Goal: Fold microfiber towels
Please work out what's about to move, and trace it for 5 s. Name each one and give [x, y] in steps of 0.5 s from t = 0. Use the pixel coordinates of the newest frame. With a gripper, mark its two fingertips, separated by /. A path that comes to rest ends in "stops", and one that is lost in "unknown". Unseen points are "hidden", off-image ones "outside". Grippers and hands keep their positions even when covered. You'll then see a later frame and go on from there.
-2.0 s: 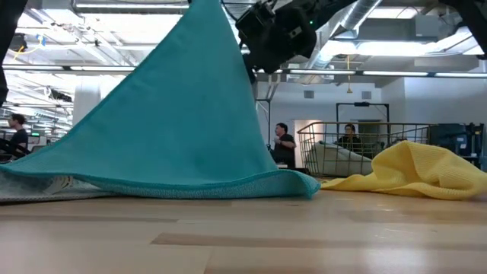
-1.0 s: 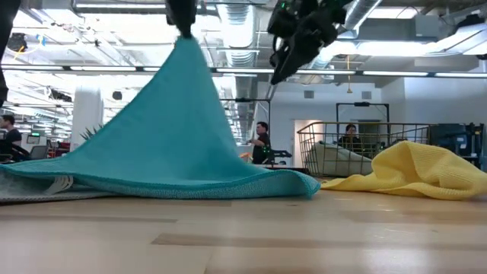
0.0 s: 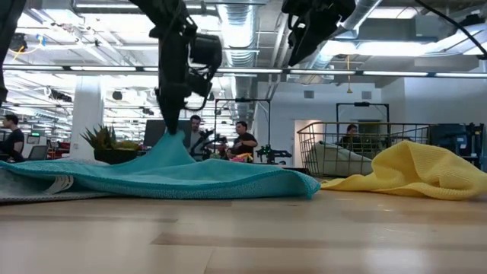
robot's left gripper: [171, 134]/[171, 134] [169, 148]/[169, 148] [166, 135]/[167, 137] [146, 71]/[145, 69] [97, 46]/[91, 39] [24, 96]/[1, 97] [26, 133]/outside [28, 141]/[2, 148] [25, 142]/outside [43, 141]/[21, 148] [40, 150]/[18, 158]
robot's right gripper: [299, 56]/[290, 65] [299, 56]/[290, 65] [303, 57]/[294, 65] [323, 32]/[313, 44] [337, 49]/[320, 58] [321, 48]/[302, 59] [305, 127]/[285, 130] [292, 177]/[279, 166] [311, 198]/[299, 184] [304, 193]/[304, 192] [301, 190]/[301, 189]

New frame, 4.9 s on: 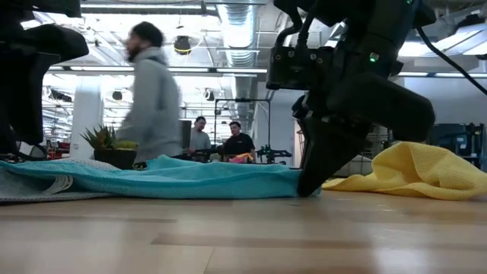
teal microfiber towel: [161, 179] [164, 178] [166, 177] [169, 168] [181, 145] [210, 115] [223, 93] [226, 83] [226, 83] [225, 87] [239, 86]
robot's left gripper: [39, 142]/[16, 149] [38, 169]/[17, 179] [22, 185]/[15, 189] [27, 152]/[26, 152] [70, 98]/[70, 98] [130, 45]/[130, 45] [170, 19]/[170, 19] [173, 10]/[173, 10] [179, 9]/[179, 9] [176, 13]/[176, 13] [184, 12]/[184, 12]
robot's right gripper: [302, 191]/[302, 190] [298, 181]/[298, 181] [287, 172]/[287, 172] [300, 171]/[300, 171] [289, 126]/[289, 126] [288, 53]/[288, 54] [285, 42]/[285, 42] [280, 17]/[280, 17] [280, 17]/[280, 17] [281, 25]/[281, 25] [278, 13]/[278, 13]

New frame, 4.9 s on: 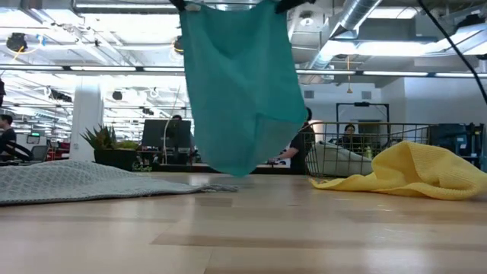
teal microfiber towel: [240, 85] [227, 88] [233, 90] [229, 104] [222, 102] [227, 105] [229, 94] [232, 102] [229, 112] [225, 122] [221, 132]
robot's left gripper: [184, 12]/[184, 12] [178, 16]/[178, 16] [181, 22]/[181, 22] [158, 34]/[158, 34] [140, 22]/[140, 22] [172, 25]/[172, 25] [181, 11]/[181, 11] [170, 39]/[170, 39] [149, 25]/[149, 25] [129, 26]/[129, 26] [98, 73]/[98, 73]
robot's right gripper: [278, 13]/[278, 13] [278, 22]/[278, 22] [281, 26]/[281, 27] [297, 51]/[297, 51] [296, 43]/[295, 44] [277, 40]/[277, 40] [284, 34]/[284, 34] [290, 43]/[289, 43] [303, 62]/[302, 62] [325, 75]/[325, 75] [342, 107]/[341, 107]

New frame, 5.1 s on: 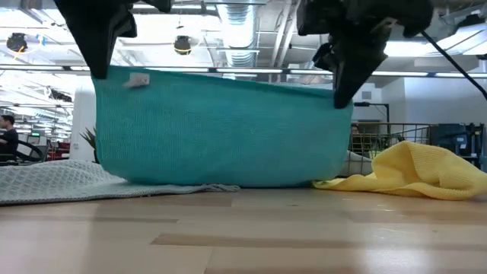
teal microfiber towel: [221, 133] [220, 146] [219, 158] [219, 165] [220, 172] [221, 176] [221, 176] [221, 176] [221, 176] [220, 176] [215, 171]
robot's left gripper: [98, 78]/[98, 78] [135, 108]/[135, 108] [146, 130]/[146, 130] [151, 134]/[151, 134] [151, 132]/[154, 135] [148, 110]/[143, 112] [139, 150]/[133, 155] [139, 162]/[134, 169] [144, 166]/[140, 172] [136, 177]/[133, 180] [128, 155]/[128, 155]
robot's right gripper: [338, 107]/[337, 108] [298, 123]/[298, 123] [288, 156]/[288, 156] [287, 157]/[286, 156] [282, 152]/[282, 148] [290, 79]/[289, 79] [292, 70]/[289, 71] stops

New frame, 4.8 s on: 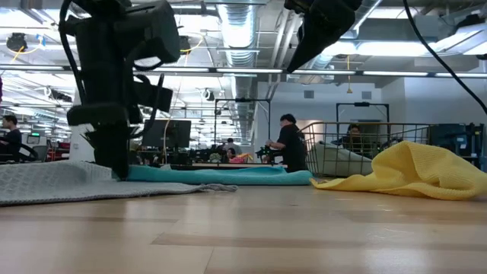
teal microfiber towel: [218, 176] [212, 163] [215, 163] [243, 166] [257, 161] [268, 165] [269, 165] [279, 167] stops
robot's left gripper: [123, 175]/[123, 176] [160, 123]/[160, 123] [198, 121]/[198, 121] [244, 127]/[244, 127] [281, 115]/[281, 115] [290, 134]/[290, 134] [300, 137]/[300, 137] [308, 132]/[305, 135] [279, 120]/[281, 117] [224, 135]/[231, 131] [225, 163]/[237, 155]
robot's right gripper: [291, 69]/[289, 71] [292, 69]/[290, 70] [301, 66]/[299, 68] [310, 63]/[309, 65] [324, 48]/[322, 51] [329, 47]/[328, 50] [331, 48]/[329, 51] [331, 48]/[329, 51] [336, 51]/[334, 53] [340, 53]/[338, 56] [340, 53]/[338, 56]

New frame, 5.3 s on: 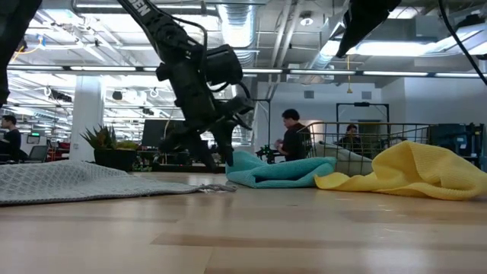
teal microfiber towel: [279, 171] [279, 171] [280, 171] [281, 171] [282, 171] [282, 165] [276, 133] [278, 100] [280, 70] [282, 49] [279, 46]
robot's left gripper: [218, 173]/[231, 166] [221, 178]/[234, 172] [232, 180]/[244, 173] [234, 179]/[240, 176] [239, 177]/[239, 177] [257, 133]/[257, 133] [269, 84]/[269, 84] [273, 61]/[273, 61] [278, 23]/[278, 23] [277, 13]/[277, 13] [275, 11]/[275, 11]
robot's right gripper: [340, 53]/[338, 56] [340, 53]/[338, 56] [339, 53]/[337, 55] [339, 53]/[336, 55] [342, 53]/[339, 56] [350, 42]/[348, 45] [352, 42]/[350, 44] [357, 48]/[352, 51] [362, 40]/[355, 44] [338, 22]/[337, 25] [288, 20]/[295, 18]

